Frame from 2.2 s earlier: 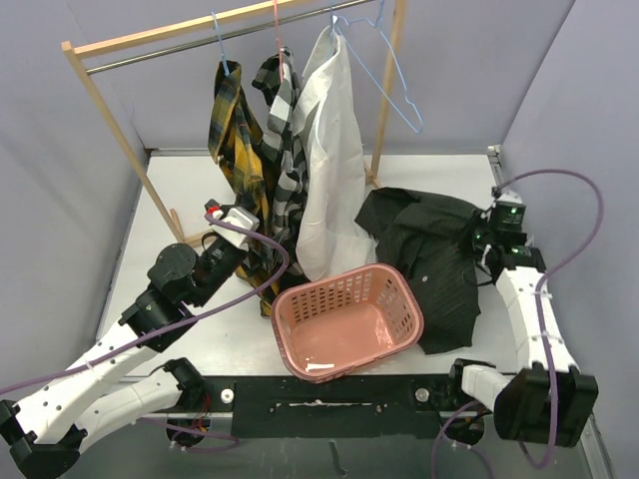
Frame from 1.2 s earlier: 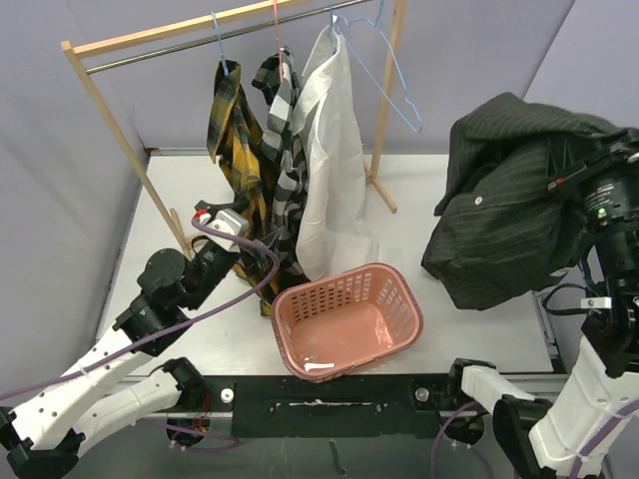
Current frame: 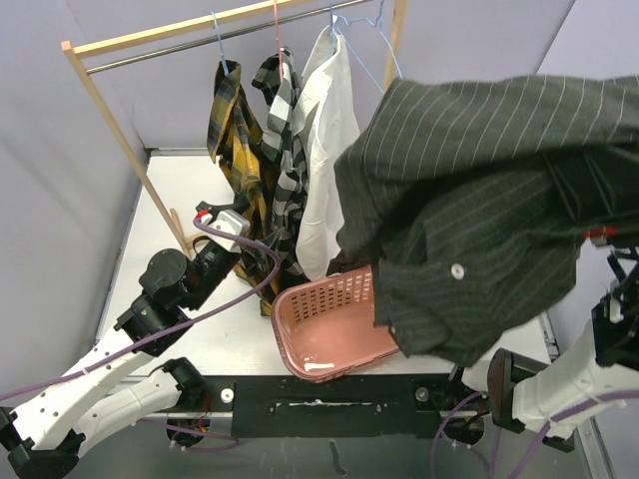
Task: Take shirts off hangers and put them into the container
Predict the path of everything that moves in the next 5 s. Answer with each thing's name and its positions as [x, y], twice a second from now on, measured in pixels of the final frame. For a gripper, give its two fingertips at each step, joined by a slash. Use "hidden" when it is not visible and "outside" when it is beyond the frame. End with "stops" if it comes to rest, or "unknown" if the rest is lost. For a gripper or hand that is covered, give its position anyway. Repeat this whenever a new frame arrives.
dark pinstriped shirt: [484, 205] [481, 267] [470, 201] [456, 208] [422, 241] [407, 267] [386, 287] [370, 309] stops
white shirt: [330, 165] [330, 165] [330, 165] [330, 165] [330, 165] [330, 165] [330, 165] [330, 165] [330, 165] [337, 152] [338, 126]
robot's left gripper: [250, 202]/[280, 223] [250, 202]/[280, 223] [250, 202]/[280, 222] [255, 203]/[284, 223] [257, 203]/[286, 223] [261, 204]/[288, 223] [260, 203]/[288, 222] [258, 203]/[286, 222] [265, 205]/[296, 230] [309, 201]/[333, 232] [360, 223]/[379, 260]
robot's right gripper: [540, 106]/[540, 105] [536, 123]/[536, 122] [522, 89]/[522, 89] [500, 108]/[500, 108] [441, 175]/[442, 175] [422, 206]/[423, 206] [359, 254]/[359, 253] [343, 282]/[344, 281] [342, 312]/[363, 292] [395, 306]/[416, 288] [395, 308]/[418, 290]

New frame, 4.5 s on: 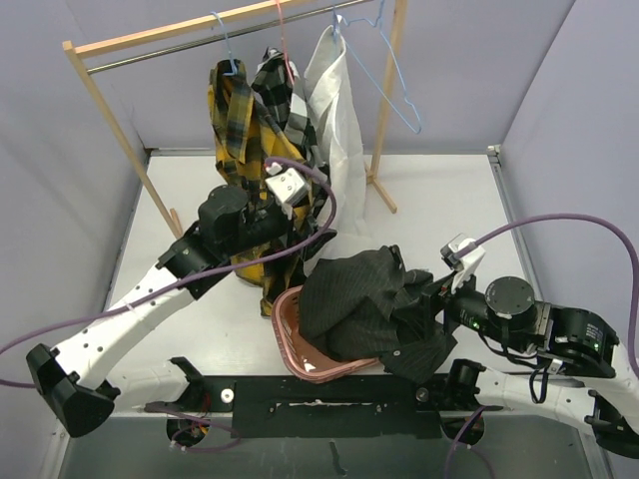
dark pinstriped shirt: [372, 309] [373, 312] [375, 317] [374, 318] [372, 317] [372, 317] [372, 317] [372, 317] [372, 317] [370, 322] [359, 334]
white shirt: [337, 152] [338, 125] [337, 133] [336, 134] [336, 133] [337, 134] [337, 137] [337, 139] [336, 143] stops
robot's left gripper: [312, 200]/[336, 231] [359, 223]/[378, 260] [335, 219]/[357, 258] [339, 227]/[359, 264] [378, 222]/[399, 254] [364, 234]/[384, 266] [349, 219]/[370, 255] [367, 226]/[387, 259] [393, 253]/[408, 290] [381, 275]/[381, 277] [328, 277]/[328, 277]
robot's right gripper: [396, 306]/[417, 288] [395, 308]/[418, 290] [361, 296]/[383, 274] [409, 271]/[433, 259] [447, 268]/[492, 267] [428, 255]/[474, 246] [472, 225]/[505, 240] [466, 256]/[493, 276] stops

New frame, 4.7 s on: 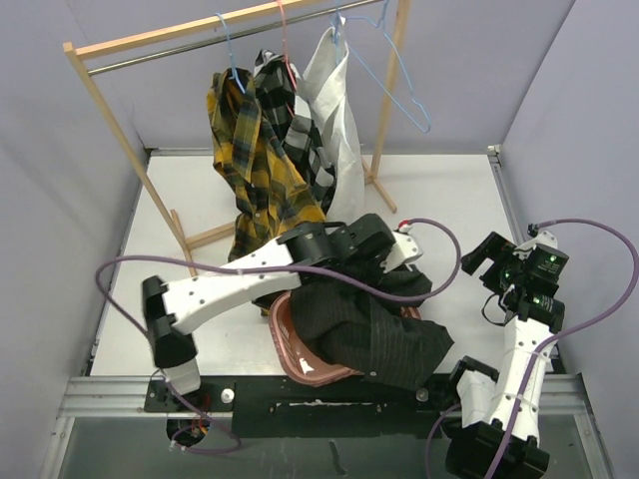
dark pinstriped shirt: [368, 325] [352, 341] [347, 351] [355, 337] [366, 319] [371, 309] [371, 305] [371, 301] [371, 300] [362, 298] [361, 297]
pink plastic basket: [344, 327] [337, 332] [337, 333] [346, 324] [356, 313] [360, 308] stops
robot's left gripper: [360, 281]/[360, 281] [337, 294]/[337, 294] [342, 323]/[342, 323] [350, 324]/[350, 324] [369, 288]/[379, 302] [375, 253]/[389, 282] [383, 305]/[393, 340] [392, 317]/[399, 348] [393, 319]/[393, 319] [325, 249]/[325, 249] [357, 307]/[357, 307]

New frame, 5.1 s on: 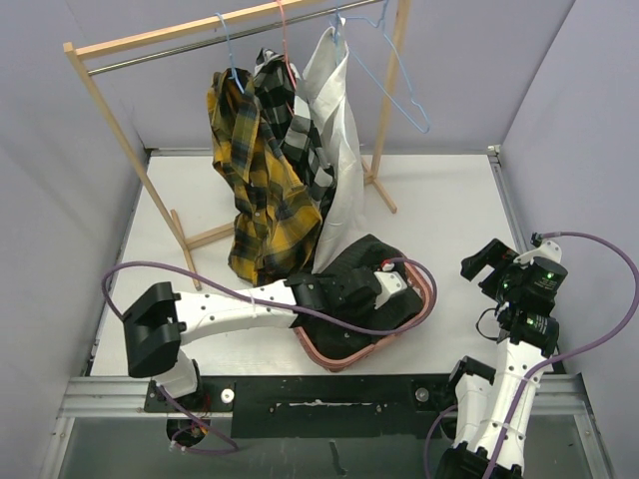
dark pinstriped shirt: [361, 296] [361, 296] [361, 302] [361, 302] [361, 302] [361, 302] [361, 304] [361, 307] [358, 315] [356, 312] [361, 308]
robot's left gripper: [358, 316]/[358, 316] [347, 306]/[361, 326] [349, 230]/[370, 252] [358, 237]/[373, 255] [360, 243]/[370, 254] [363, 250]/[366, 255] [368, 254]/[368, 254] [376, 269]/[376, 269] [366, 315]/[366, 315] [366, 316]/[366, 316] [372, 301]/[380, 314]

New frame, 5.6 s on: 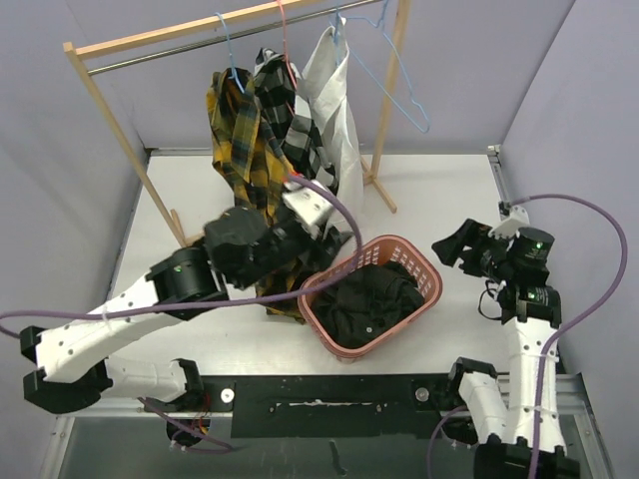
white shirt: [336, 148] [336, 148] [336, 148] [336, 146] [338, 140] [344, 130] [350, 121] [368, 134] [389, 164] [409, 200] [423, 210]
blue wire hanger: [334, 55] [334, 55] [334, 55] [334, 55] [338, 53] [346, 47] [354, 40] [379, 60] [404, 104] [418, 155] [428, 166]
robot's left gripper: [330, 207]/[350, 229] [267, 164]/[290, 176] [257, 184]/[278, 195] [252, 186]/[273, 198] [252, 188]/[273, 200] [248, 187]/[275, 203] [247, 188]/[273, 204] [251, 188]/[280, 209] [279, 165]/[305, 194] [312, 113]/[336, 148] [366, 134]/[385, 176]
robot's right gripper: [435, 244]/[457, 251] [396, 137]/[425, 129] [348, 118]/[374, 106] [332, 120]/[350, 111] [347, 114]/[349, 114] [357, 108]/[358, 108] [374, 81]/[375, 81] [393, 85]/[394, 84] [443, 156]/[443, 156] [470, 212]/[471, 212] [477, 226]/[478, 226]

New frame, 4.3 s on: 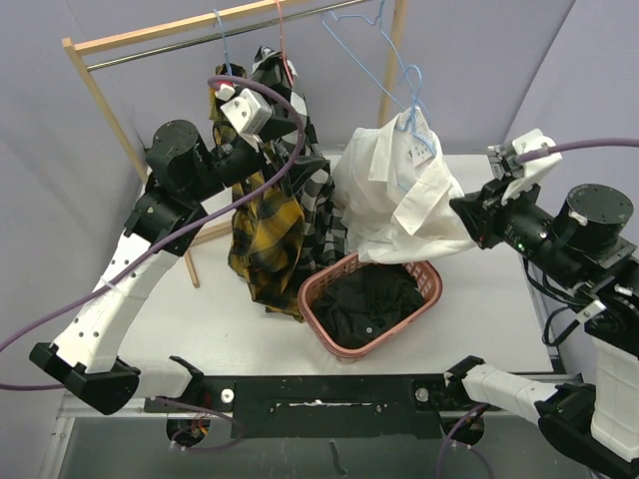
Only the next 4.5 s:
white shirt: [401, 196] [423, 207] [423, 213] [421, 216] [418, 213] [421, 178] [434, 181] [434, 183] [433, 184] [431, 198]
blue wire hanger: [411, 150] [431, 165] [423, 169] [417, 171] [413, 168] [415, 122] [430, 127] [434, 127] [431, 128] [408, 147]
robot's left gripper: [298, 125]/[324, 157] [351, 130]/[370, 169] [360, 116]/[382, 158] [374, 138]/[388, 168] [379, 155]/[379, 155] [356, 96]/[356, 96] [362, 104]/[362, 104] [370, 107]/[370, 107] [361, 117]/[361, 117] [331, 123]/[331, 123]
robot's right gripper: [454, 196]/[454, 196] [481, 222]/[482, 222] [473, 227]/[474, 227] [468, 231]/[468, 230] [469, 214]/[472, 212] [471, 159]/[512, 151] [513, 173]/[558, 171] [430, 213]/[464, 205] [445, 200]/[450, 200] [500, 195]/[500, 195]

